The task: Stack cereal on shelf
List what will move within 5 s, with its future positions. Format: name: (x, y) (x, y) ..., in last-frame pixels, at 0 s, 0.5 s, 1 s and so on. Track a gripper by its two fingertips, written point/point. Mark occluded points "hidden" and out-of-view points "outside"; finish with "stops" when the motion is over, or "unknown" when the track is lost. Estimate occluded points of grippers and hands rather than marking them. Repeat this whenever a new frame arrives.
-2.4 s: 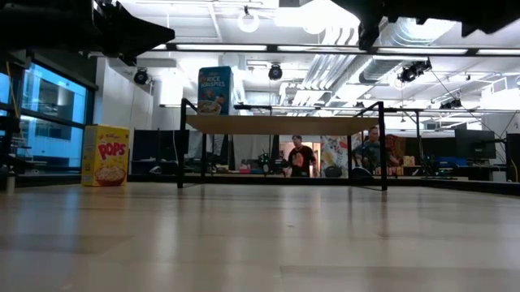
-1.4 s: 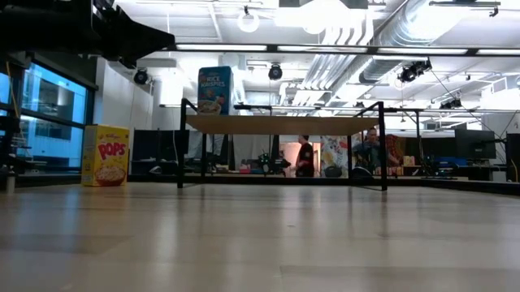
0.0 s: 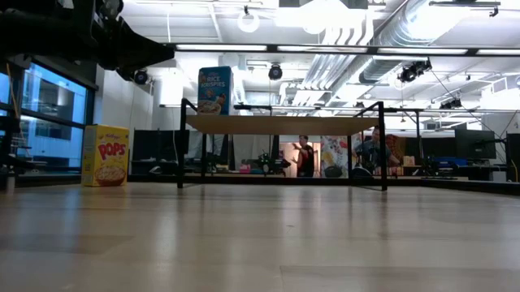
yellow Pops cereal box: hidden hidden hidden hidden hidden hidden hidden (311, 18) (308, 32) (309, 61) (312, 84)
robot's left gripper: (175, 54)/(175, 54) (175, 54)/(175, 54) (175, 54)/(175, 54) (175, 55)/(174, 55) (174, 55)/(174, 55) (174, 55)/(174, 55) (175, 37)/(175, 37) outside outside outside outside
robot's right gripper: outside outside outside outside outside outside outside outside outside/(308, 0) (320, 49)/(322, 49) (326, 70)/(328, 70)

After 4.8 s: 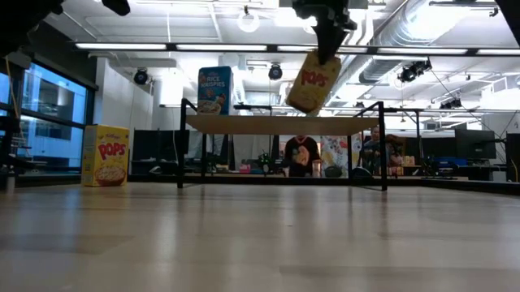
yellow Pops cereal box: (314, 82) (310, 86) (301, 86) (295, 87) (289, 89) (287, 90) (287, 90) (284, 90) (270, 92) (257, 94) (249, 96)
robot's right gripper: (324, 65)/(326, 66) (321, 69)/(323, 70) (310, 67)/(315, 69) (289, 60)/(296, 63) (321, 51)/(324, 52) (326, 86)/(326, 86) (305, 83)/(305, 83) (298, 97)/(298, 97) (291, 98)/(291, 98) (271, 103)/(271, 103) (266, 96)/(266, 96)

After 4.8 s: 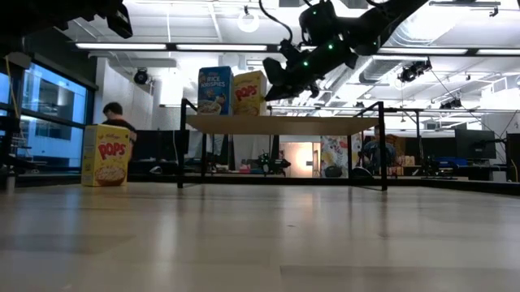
yellow Pops cereal box: (106, 156) (106, 156) (106, 156) (106, 156) (106, 156) (106, 156) (106, 156) (106, 156) (106, 156) (108, 152) (109, 126)
robot's left gripper: outside outside outside outside (163, 52)/(165, 47) (117, 89)/(136, 88) (100, 116)/(120, 121) (101, 129)/(121, 132) (97, 144)/(116, 149) (98, 150)/(111, 154) (108, 124)/(117, 123)
robot's right gripper: (266, 98)/(266, 98) (270, 98)/(270, 98) (308, 80)/(308, 80) (333, 0)/(333, 0) (332, 0)/(332, 0) (331, 4)/(331, 4) (331, 5)/(331, 5) stops

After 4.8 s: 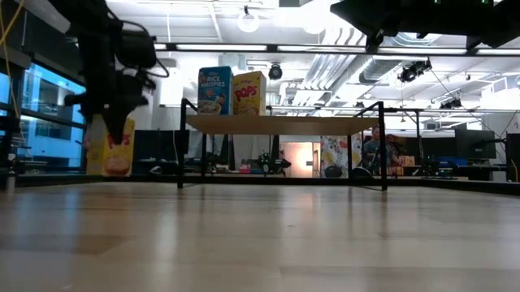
yellow Pops cereal box: (110, 146) (123, 92) (200, 21) (263, 41) (252, 81) (249, 84) (246, 86) (249, 85) (250, 88) (248, 91) (248, 92)
robot's left gripper: (106, 141)/(116, 143) (107, 90)/(113, 82) (196, 29)/(198, 15) (260, 44)/(262, 41) (251, 78)/(252, 80) (252, 81)/(253, 82) (244, 85)/(245, 86) (247, 85)/(248, 85) (246, 86)/(248, 86) (247, 76)/(250, 80) (251, 42)/(258, 43)

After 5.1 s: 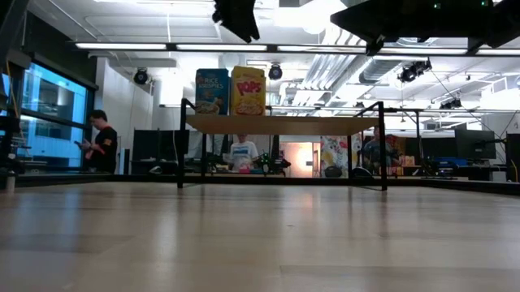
robot's left gripper: (250, 42)/(258, 40) (249, 65)/(250, 65) (246, 91)/(246, 91) (240, 95)/(240, 95) (245, 90)/(245, 90) (237, 54)/(237, 54) outside outside outside outside (171, 7)/(171, 7)
robot's right gripper: (330, 18)/(330, 18) (330, 21)/(330, 21) (329, 22)/(329, 22) (329, 22)/(329, 22) (329, 22)/(329, 22) (329, 22)/(329, 22) outside outside/(315, 9) outside outside outside

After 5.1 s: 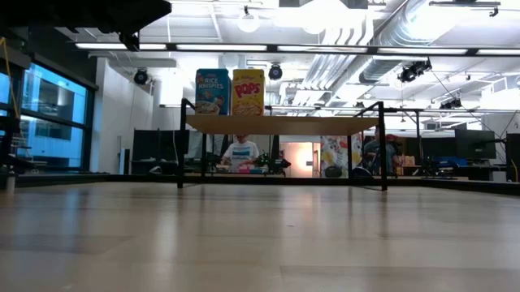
green cereal box: hidden hidden hidden hidden hidden hidden (301, 48) (304, 74) (301, 92) (294, 95) (289, 96)
robot's left gripper: (172, 8)/(172, 8) (173, 10)/(173, 10) (172, 11)/(172, 11) (172, 14)/(172, 14) (172, 14)/(172, 14) (172, 14)/(172, 14) (172, 14)/(172, 14) (175, 21)/(175, 21) stops
robot's right gripper: outside outside outside outside outside outside (304, 24)/(306, 25) (309, 64)/(313, 65) (304, 86)/(308, 87) (293, 84)/(301, 87) (292, 85)/(302, 88)

